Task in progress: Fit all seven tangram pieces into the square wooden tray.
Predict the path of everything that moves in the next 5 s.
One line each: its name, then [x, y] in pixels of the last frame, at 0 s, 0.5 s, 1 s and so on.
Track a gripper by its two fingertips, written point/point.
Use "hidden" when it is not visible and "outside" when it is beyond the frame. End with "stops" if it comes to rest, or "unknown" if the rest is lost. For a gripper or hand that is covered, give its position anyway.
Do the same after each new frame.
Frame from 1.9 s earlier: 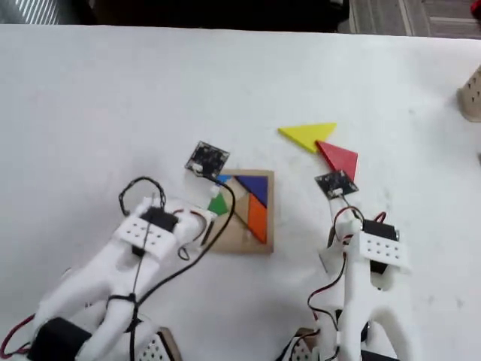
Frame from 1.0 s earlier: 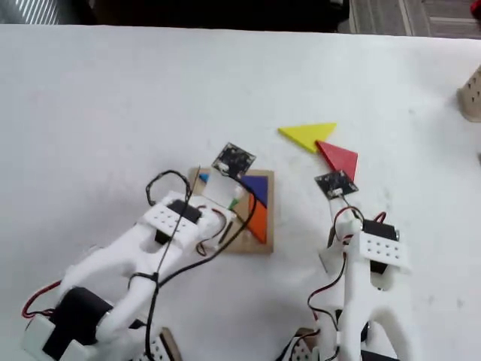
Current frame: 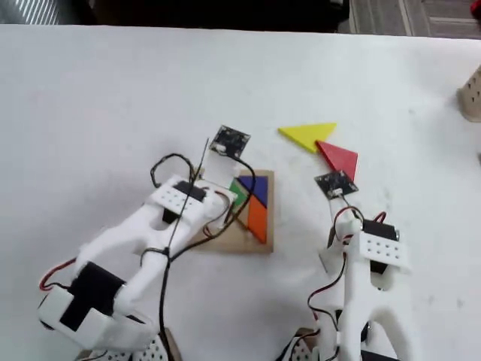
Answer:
left gripper: [222, 193]/[231, 205] [226, 194]/[235, 206] [227, 199]/[234, 209] [241, 216]/[247, 224] [245, 213]/[251, 221] [203, 199]/[214, 204] [161, 186]/[176, 186] [136, 176]/[155, 174] [138, 173]/[160, 171] [138, 173]/[169, 170] [138, 173]/[170, 168]
right gripper: [331, 249]/[346, 247] [331, 249]/[346, 247] [331, 249]/[346, 247] [331, 249]/[346, 247] [331, 249]/[346, 247] [333, 248]/[347, 247] [335, 247]/[349, 246] [349, 232]/[364, 231] [361, 202]/[376, 200] [341, 180]/[356, 176] [326, 160]/[340, 156]

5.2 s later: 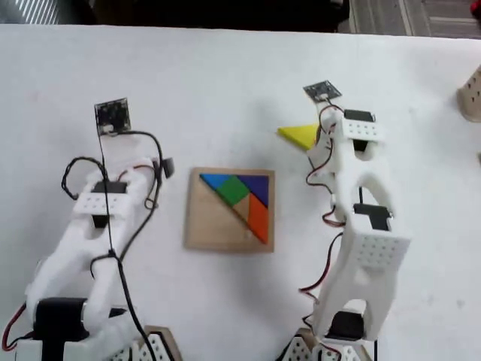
red triangle piece: [340, 153] [349, 138] [355, 129] [355, 129] hidden hidden hidden [328, 108] [327, 108] [331, 128] [343, 152]
yellow triangle piece: [309, 135] [309, 135] [309, 135] [309, 135] [309, 135] [309, 136] [308, 136] [308, 137] [308, 137] [307, 151] [307, 167]
right gripper: [323, 156]/[338, 152] [340, 148]/[354, 145] [349, 143]/[364, 141] [347, 137]/[361, 134] [340, 125]/[355, 123] [340, 117]/[354, 115] [341, 111]/[355, 109] [342, 104]/[357, 103] [330, 109]/[345, 107] [329, 122]/[343, 117] [345, 136]/[359, 132]

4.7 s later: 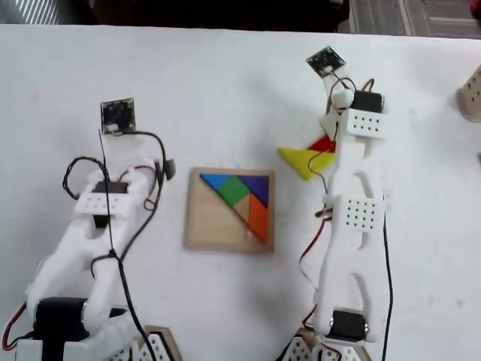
red triangle piece: [334, 141] [349, 159] [355, 170] [360, 180] [362, 188] [359, 192] [358, 191] [358, 191] hidden [359, 186] [356, 185]
yellow triangle piece: [307, 160] [307, 171] stops
right gripper: [332, 128]/[346, 123] [354, 141]/[368, 138] [363, 154]/[376, 150] [372, 167]/[384, 162] [376, 181]/[388, 175] [371, 196]/[383, 188] [351, 204]/[367, 191] [351, 200]/[367, 184] [353, 197]/[368, 179] [358, 194]/[371, 176] [360, 190]/[371, 173]

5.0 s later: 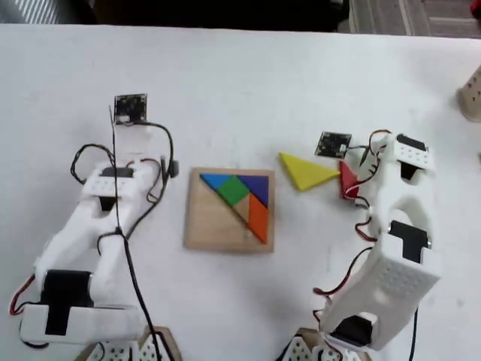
red triangle piece: [356, 185] [349, 182] [343, 178] [343, 177] hidden hidden [343, 164] [344, 163] [346, 163] [345, 178] [275, 201]
yellow triangle piece: [307, 171] [301, 171] [295, 170] stops
right gripper: [360, 190]/[371, 173] [347, 198]/[363, 182] [334, 206]/[356, 192] [328, 189]/[351, 174] [319, 183]/[345, 169] [320, 175]/[344, 161] [326, 172]/[347, 156] [333, 172]/[350, 157] [339, 172]/[351, 158] [338, 190]/[350, 176] [268, 207]/[280, 196]

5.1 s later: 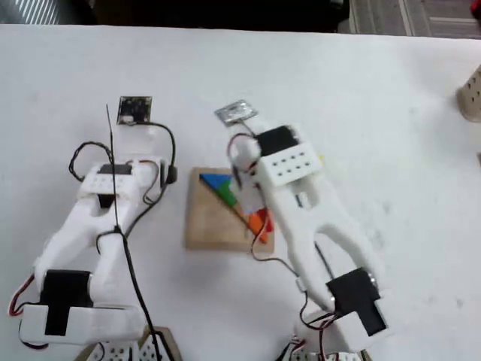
red triangle piece: [258, 206] [219, 215] [217, 214] [216, 213] [217, 213] [221, 213] [226, 214] [219, 207] [212, 205] [210, 206] hidden
left gripper: [145, 171]/[174, 174] [144, 171]/[171, 174] [144, 171]/[170, 174] [151, 180]/[170, 183] [188, 205]/[199, 210] [210, 209]/[219, 215] [228, 208]/[237, 214] [236, 217]/[243, 225] [222, 212]/[230, 219] [218, 202]/[227, 208] [223, 200]/[232, 207]
right gripper: [250, 210]/[262, 200] [210, 219]/[223, 209] [205, 213]/[225, 202] [289, 208]/[313, 201] [316, 222]/[338, 219] [326, 228]/[346, 226] [331, 232]/[350, 231] stops

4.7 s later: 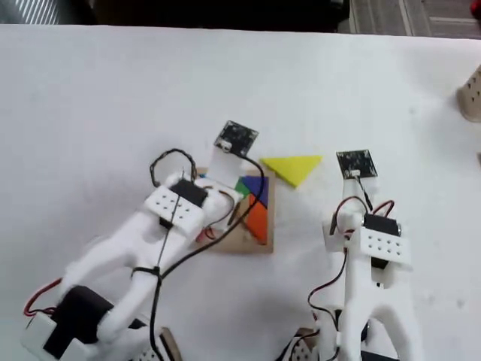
yellow triangle piece: [292, 168] [292, 168] [292, 168] [292, 168] [292, 168] [293, 168] [294, 168] [296, 181] [292, 206] [289, 221] [289, 222]
left gripper: [220, 199]/[229, 205] [225, 201]/[234, 208] [227, 202]/[236, 209] [225, 200]/[234, 207] [234, 195]/[259, 209] [267, 169]/[285, 185] [283, 154]/[297, 165] [300, 163]/[311, 171] [307, 185]/[316, 194] [300, 203]/[309, 212] [294, 208]/[303, 216]
right gripper: [331, 232]/[350, 231] [331, 232]/[350, 231] [331, 232]/[350, 231] [331, 232]/[350, 231] [343, 233]/[362, 233] [349, 233]/[367, 235] stops

